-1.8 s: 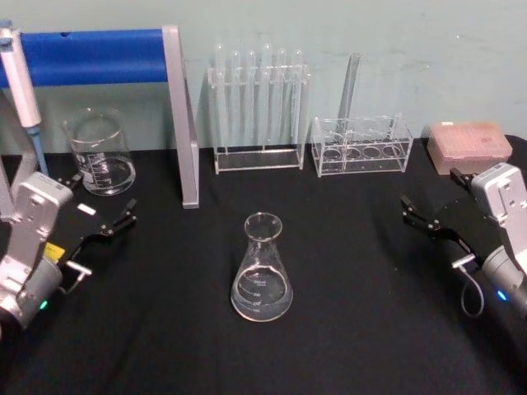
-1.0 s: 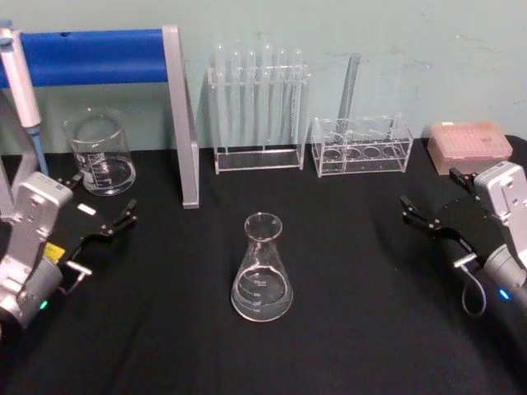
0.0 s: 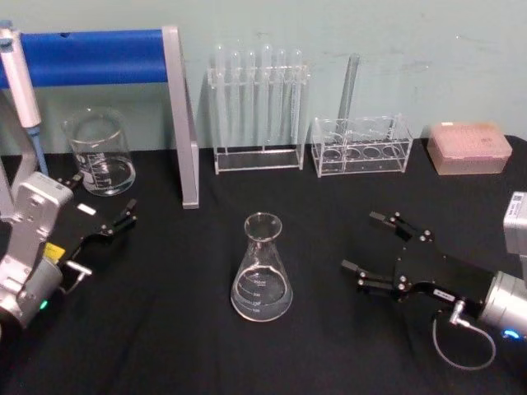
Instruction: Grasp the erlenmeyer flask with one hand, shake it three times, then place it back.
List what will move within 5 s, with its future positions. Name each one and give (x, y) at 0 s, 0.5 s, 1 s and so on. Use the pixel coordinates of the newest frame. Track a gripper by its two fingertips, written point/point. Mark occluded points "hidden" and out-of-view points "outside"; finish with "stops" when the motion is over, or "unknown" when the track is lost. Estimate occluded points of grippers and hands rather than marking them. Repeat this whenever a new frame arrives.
glass erlenmeyer flask: (262, 272) (262, 272) (262, 272) (262, 272) (262, 272) (262, 272) (262, 272) (262, 272) (262, 272) (262, 272) (264, 257)
robot's right gripper: (346, 265)/(373, 220) (303, 278)/(324, 228) (271, 271)/(290, 223) (259, 266)/(277, 220) (251, 265)/(269, 219) (247, 264)/(265, 219) (247, 264)/(265, 219) (247, 264)/(265, 219) (247, 260)/(263, 222) (251, 251)/(259, 230) (252, 251)/(260, 230)

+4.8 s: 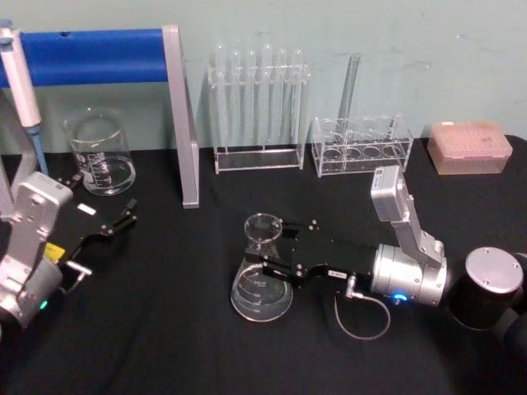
glass erlenmeyer flask: (262, 272) (268, 234) (275, 196) (292, 181) (312, 171) (279, 192) (231, 221) (277, 189) (373, 161) (375, 165) (303, 181)
robot's right gripper: (251, 251)/(260, 230) (254, 229)/(264, 210) (269, 165)/(284, 149) (297, 138)/(317, 126) (313, 135)/(334, 124) (273, 158)/(291, 144) (221, 192)/(236, 173) (275, 157)/(293, 142) (374, 129)/(396, 120) (385, 131)/(407, 122) (289, 151)/(307, 137)

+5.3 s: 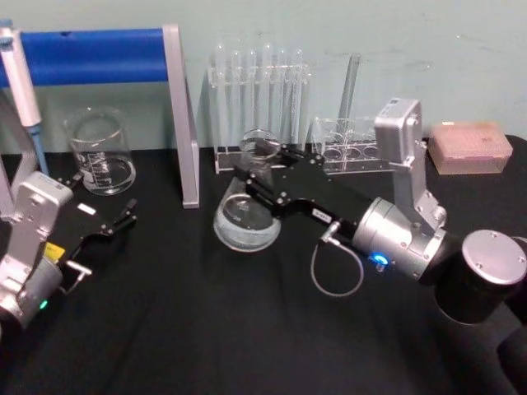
glass erlenmeyer flask: (250, 197) (295, 184) (339, 171) (383, 158) (290, 179) (251, 195) (321, 168) (364, 164) (309, 184) (296, 189) (284, 194)
robot's right gripper: (242, 167)/(259, 151) (275, 148)/(294, 134) (384, 125)/(407, 116) (380, 127)/(402, 117) (283, 150)/(301, 136) (245, 164)/(262, 148) (324, 136)/(344, 124) (364, 132)/(385, 121) (304, 154)/(322, 141) (272, 165)/(289, 150) (269, 166)/(286, 151)

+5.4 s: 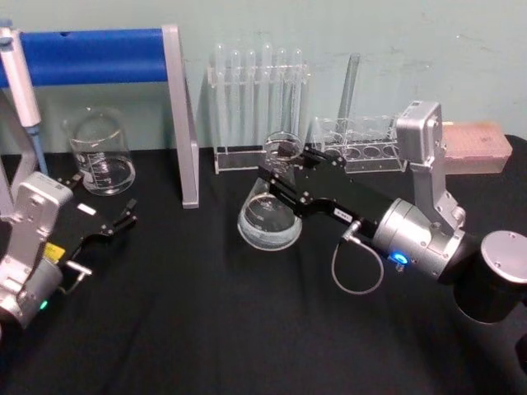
glass erlenmeyer flask: (273, 197) (270, 205) (268, 222) (268, 235) (265, 244) (264, 249) (263, 252) (263, 255) stops
robot's right gripper: (266, 168)/(283, 152) (262, 177)/(278, 161) (258, 196)/(273, 179) (258, 210)/(272, 192) (255, 219)/(269, 202) (252, 225)/(265, 207) (252, 227)/(264, 209) (251, 231)/(263, 213) stops

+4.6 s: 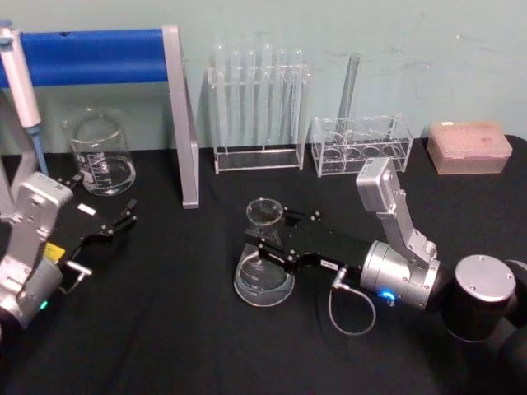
robot's right gripper: (252, 233)/(265, 216) (250, 236)/(267, 213) (245, 245)/(273, 206) (245, 245)/(273, 206) (251, 251)/(278, 211) (283, 260)/(310, 220) (322, 208)/(362, 181) (332, 195)/(375, 180) (330, 202)/(373, 187) stops

